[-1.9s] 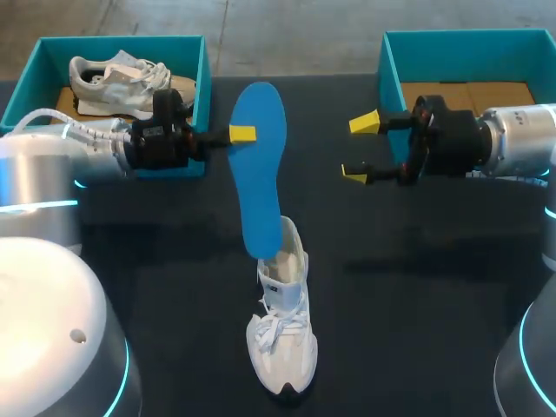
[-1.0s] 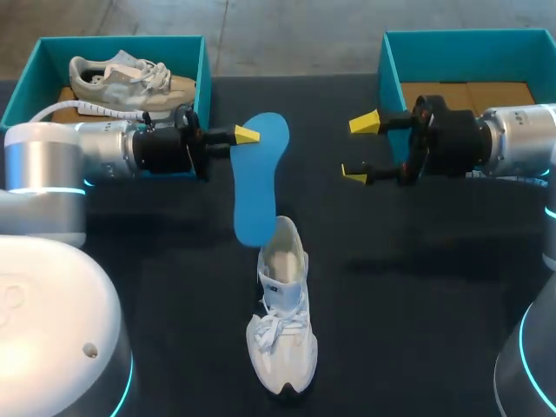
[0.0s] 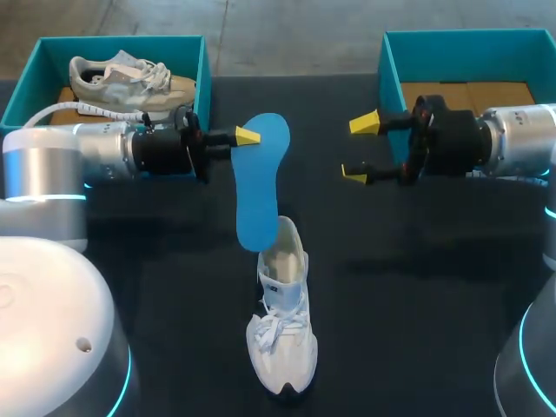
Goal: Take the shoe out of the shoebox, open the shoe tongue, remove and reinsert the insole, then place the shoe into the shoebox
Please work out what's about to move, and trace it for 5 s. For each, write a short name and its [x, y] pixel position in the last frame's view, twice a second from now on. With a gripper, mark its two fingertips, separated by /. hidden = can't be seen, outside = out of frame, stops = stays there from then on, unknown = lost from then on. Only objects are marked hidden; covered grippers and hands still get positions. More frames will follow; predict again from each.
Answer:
robot's right gripper: [350, 130]/[343, 168] [345, 128]/[355, 169] [316, 112]/[348, 148] [284, 102]/[329, 132] [252, 112]/[310, 130] [236, 126]/[298, 132] [221, 140]/[283, 139] [200, 142]/[263, 141] [228, 133]/[290, 139] [264, 133]/[317, 146] [281, 133]/[321, 156]

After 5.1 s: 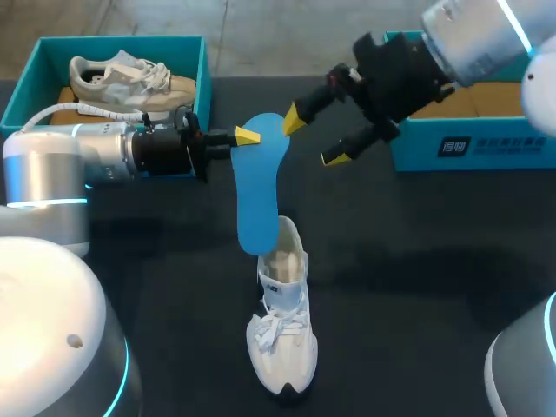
blue and black insole: [260, 178] [260, 178] [260, 178] [262, 171] [264, 164] [266, 152] [268, 131] [265, 116] [263, 113] [257, 110] [247, 112]
robot's left gripper: [260, 141]/[259, 138] [260, 141]/[259, 138] [260, 141]/[259, 138] [260, 141]/[259, 138] [264, 130]/[263, 128] [263, 126]/[262, 125] [263, 119]/[262, 119] [260, 105]/[260, 107] [258, 106]/[258, 109] [251, 98]/[250, 102] [244, 106]/[244, 109]
robot's right gripper: [285, 133]/[321, 159] [305, 133]/[321, 167] [314, 145]/[314, 179] [307, 148]/[312, 182] stops

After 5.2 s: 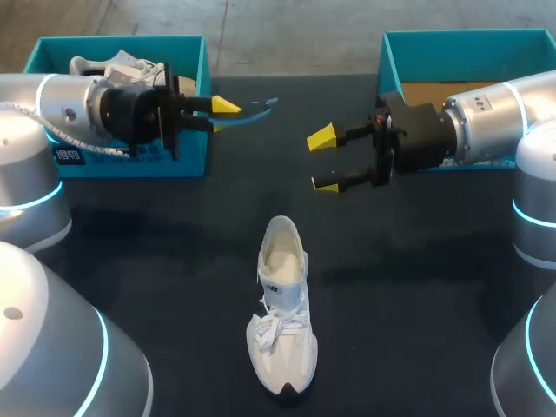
blue and black insole: [242, 115] [239, 114] [235, 117] [238, 119] [243, 116] [244, 116] [244, 116] [244, 116] [245, 119] [249, 122] [255, 125]
robot's left gripper: [238, 112]/[238, 116] [234, 118]/[235, 121] [230, 125]/[230, 128] [235, 126]/[235, 128] [240, 126]/[240, 128] [241, 125]/[241, 127] [241, 126]/[241, 127] [241, 126]/[241, 127] [241, 125]/[241, 127] [248, 134]/[248, 136] [252, 135]/[252, 137]
robot's right gripper: [308, 148]/[313, 182] [308, 148]/[313, 182] [308, 148]/[313, 182] [308, 148]/[312, 182] [308, 148]/[312, 182] [308, 148]/[312, 182] [302, 135]/[309, 170] [290, 116]/[299, 151] [281, 105]/[290, 141] [270, 117]/[277, 144] [269, 123]/[274, 141]

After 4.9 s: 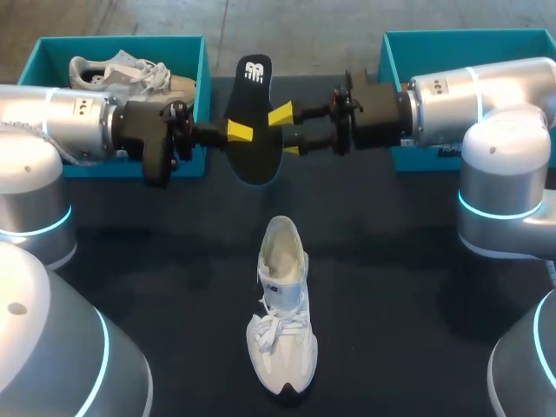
blue and black insole: [254, 125] [258, 125] [261, 125] [261, 126] [261, 126] [263, 126] [266, 128] [270, 130] [271, 132] [271, 137] [272, 146]
robot's left gripper: [251, 136]/[251, 137] [256, 134]/[256, 136] [259, 135]/[259, 137] [259, 136]/[259, 138] [259, 137]/[259, 138] [261, 137]/[261, 139] [251, 125]/[251, 146] [216, 128]/[211, 162] [211, 132]/[203, 164] [226, 144]/[208, 181] [227, 167]/[200, 209]
robot's right gripper: [269, 122]/[274, 142] [268, 127]/[271, 141] [266, 132]/[268, 140] [266, 134]/[268, 140] [267, 136]/[268, 139] [268, 136]/[269, 138] [273, 137]/[273, 139] [276, 144]/[276, 145] [277, 148]/[277, 149] [277, 156]/[278, 157] [277, 174]/[278, 174]

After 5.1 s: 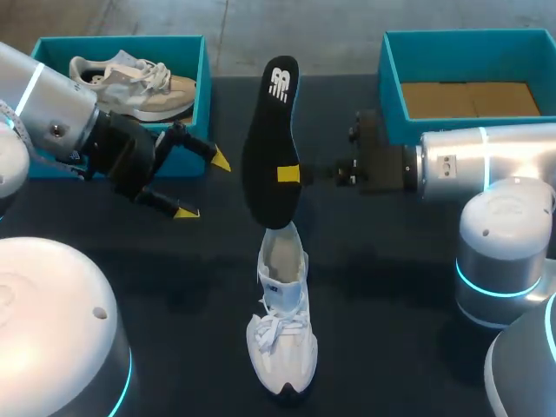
blue and black insole: [273, 149] [273, 146] [274, 144] [275, 154] [278, 167] [278, 174] [277, 172] [276, 172] [279, 175] [286, 180] [290, 184]
robot's left gripper: [227, 169]/[199, 210] [222, 170]/[197, 213] [222, 168]/[198, 211] [233, 179]/[208, 221] [238, 184]/[213, 225] [241, 192]/[215, 231] [241, 192]/[215, 231] [240, 195]/[214, 234] [241, 200]/[214, 239] [242, 203]/[216, 242] [247, 206]/[220, 244]
robot's right gripper: [278, 175]/[278, 175] [282, 174]/[282, 174] [282, 173]/[282, 173] [276, 181]/[276, 181] [279, 189]/[280, 189] [284, 205]/[285, 205] [284, 205]/[284, 204] [283, 202]/[283, 202] [284, 206]/[284, 205] [292, 210]/[293, 210] [296, 214]/[297, 214]

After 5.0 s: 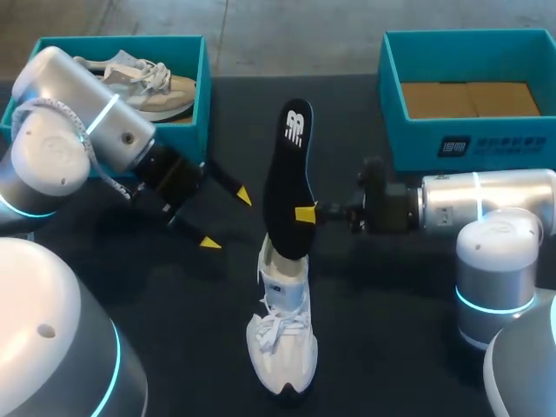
blue and black insole: [290, 184] [294, 189] [292, 188] [287, 182] [280, 181] [277, 180] [277, 182] [278, 186] [280, 190] [280, 193] [280, 196]
robot's right gripper: [296, 214]/[297, 214] [298, 219]/[298, 219] [296, 218]/[297, 217] [292, 214]/[292, 213] [286, 211]/[286, 211] [282, 213]/[282, 212] [283, 214]/[283, 214] [284, 217]/[285, 216] [285, 222]/[286, 221] [285, 225]/[285, 224] [285, 228]/[286, 227]

